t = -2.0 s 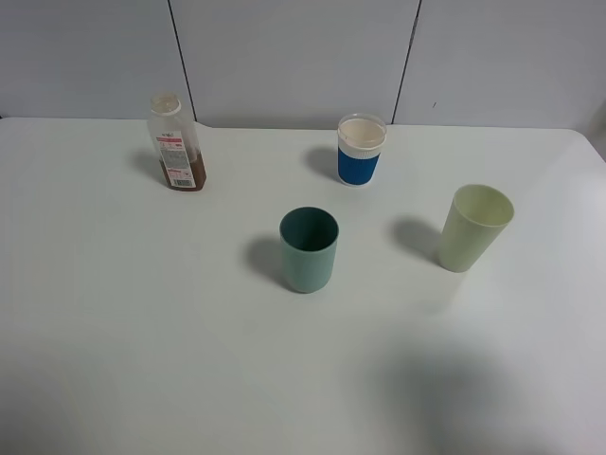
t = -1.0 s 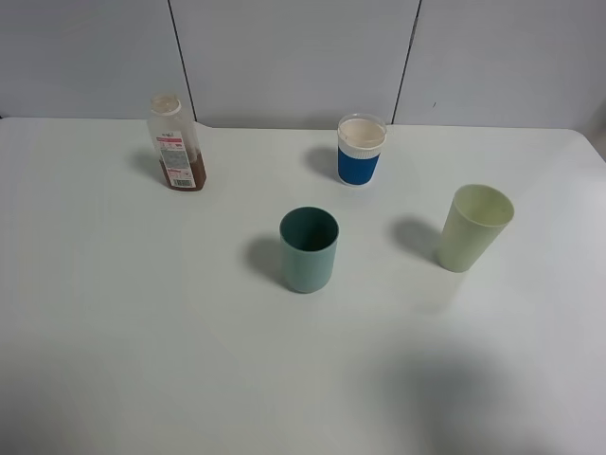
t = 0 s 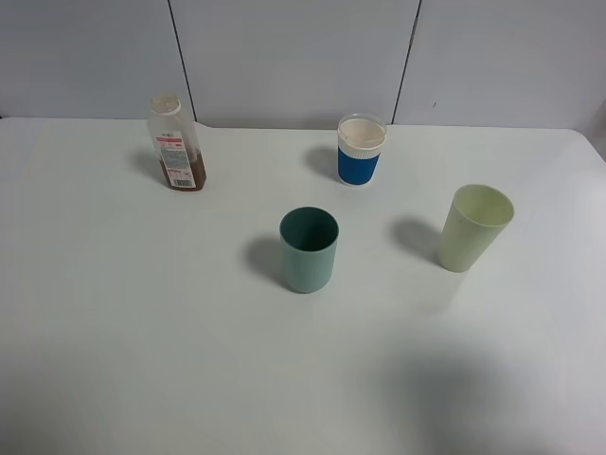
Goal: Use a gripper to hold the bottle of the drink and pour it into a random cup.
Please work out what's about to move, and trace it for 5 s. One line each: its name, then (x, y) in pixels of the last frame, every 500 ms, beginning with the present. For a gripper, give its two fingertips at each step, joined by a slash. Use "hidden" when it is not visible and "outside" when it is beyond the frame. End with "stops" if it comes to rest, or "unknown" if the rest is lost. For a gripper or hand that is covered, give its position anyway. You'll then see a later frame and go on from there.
gripper: outside outside outside outside outside outside (21, 187)/(0, 161) (59, 182)/(37, 152) (88, 177)/(70, 150) (113, 169)/(96, 146) (133, 162)/(112, 145)

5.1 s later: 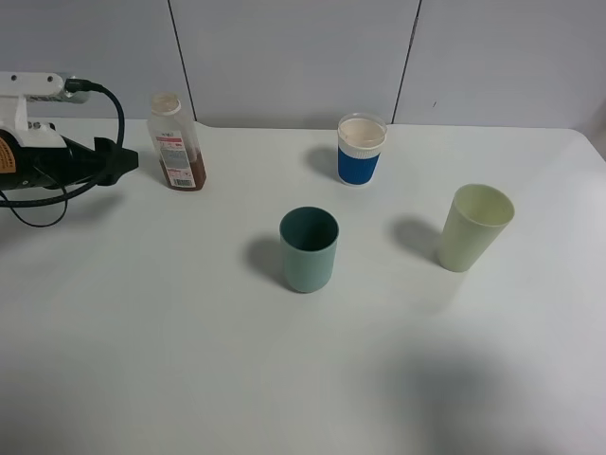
clear plastic bottle of brown drink: (176, 144) (176, 144) (176, 144) (176, 144) (176, 144) (177, 143) (179, 142) (183, 146) (185, 144) (182, 115) (172, 88)
gripper: (138, 160)/(116, 145) (140, 170)/(93, 145) (150, 166)/(111, 137) (160, 163)/(130, 129) (173, 171)/(149, 136) (191, 175)/(168, 140) (209, 174)/(185, 140) (206, 171)/(190, 147) (205, 166)/(192, 146) (204, 135)/(189, 117) (202, 106)/(176, 90)

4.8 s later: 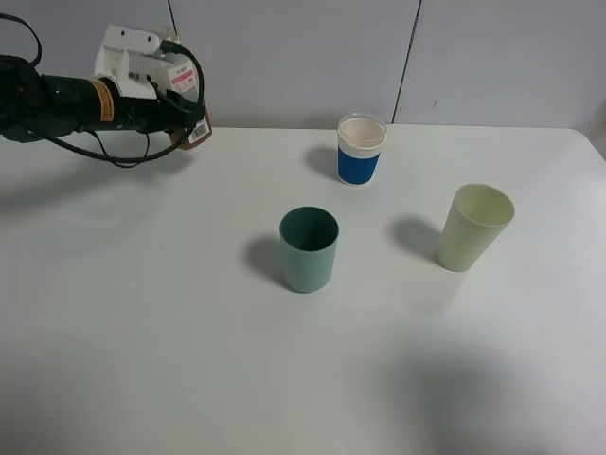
clear plastic bottle of brown drink: (180, 94) (163, 82) (182, 131) (214, 162) (223, 171) (234, 163) (231, 130) (217, 107) (215, 128) (228, 170) (231, 184)
gripper: (204, 113)/(187, 96) (200, 98)/(165, 83) (208, 155)/(168, 130) (232, 192)/(193, 161) (240, 203)/(201, 170) (251, 195)/(211, 162) (250, 161)/(210, 131) (234, 137)/(198, 108) (228, 158)/(197, 122) (238, 197)/(209, 161) (241, 211)/(215, 171)

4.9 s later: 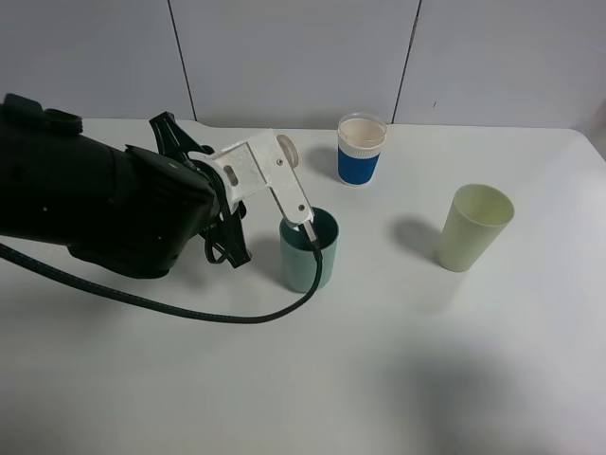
clear plastic bottle of brown drink: (230, 184) (233, 186) (235, 192) (234, 195) (232, 196) (232, 197) (233, 198) (234, 199) (234, 199) (236, 195) (236, 194)
gripper: (241, 210)/(214, 171) (241, 214)/(219, 171) (236, 220)/(220, 174) (231, 223)/(220, 175) (227, 223)/(222, 174) (225, 223)/(223, 174) (225, 224)/(225, 175) (225, 225)/(226, 175) (225, 225)/(226, 175) (227, 221)/(229, 171) (226, 219)/(230, 170)

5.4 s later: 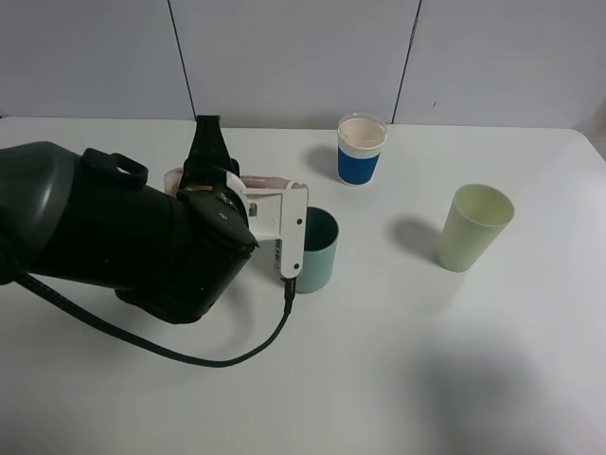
clear plastic bottle of brown drink: (235, 196) (235, 192) (235, 188) (236, 183) (235, 180) (233, 179) (232, 177) stops
gripper: (224, 222)/(230, 173) (223, 217)/(231, 168) (223, 212)/(232, 163) (222, 207)/(233, 159) (221, 203)/(234, 155) (218, 202)/(233, 154) (217, 200)/(232, 152) stops

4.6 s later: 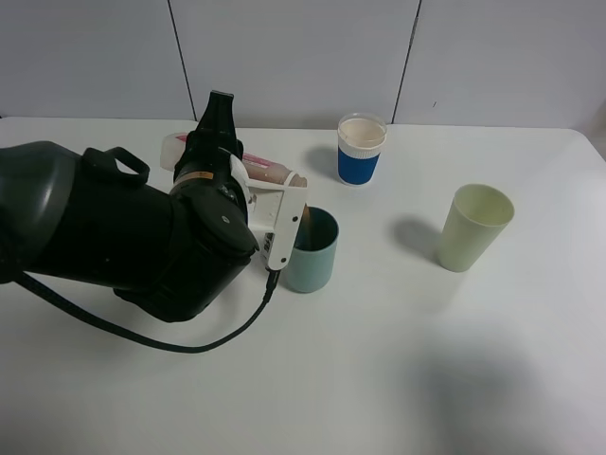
clear plastic bottle of brown drink: (231, 174) (231, 174) (229, 171) (228, 167) (230, 165) (232, 164) (233, 162) (236, 161) (244, 162) (258, 146) (267, 102)
gripper: (215, 197)/(234, 150) (215, 197)/(234, 150) (212, 193)/(232, 146) (210, 189)/(232, 143) (211, 186)/(236, 141) (213, 184)/(240, 140) (213, 182)/(242, 139) (218, 183)/(243, 138) (234, 187)/(241, 140) (264, 176)/(240, 130) (285, 137)/(242, 94)

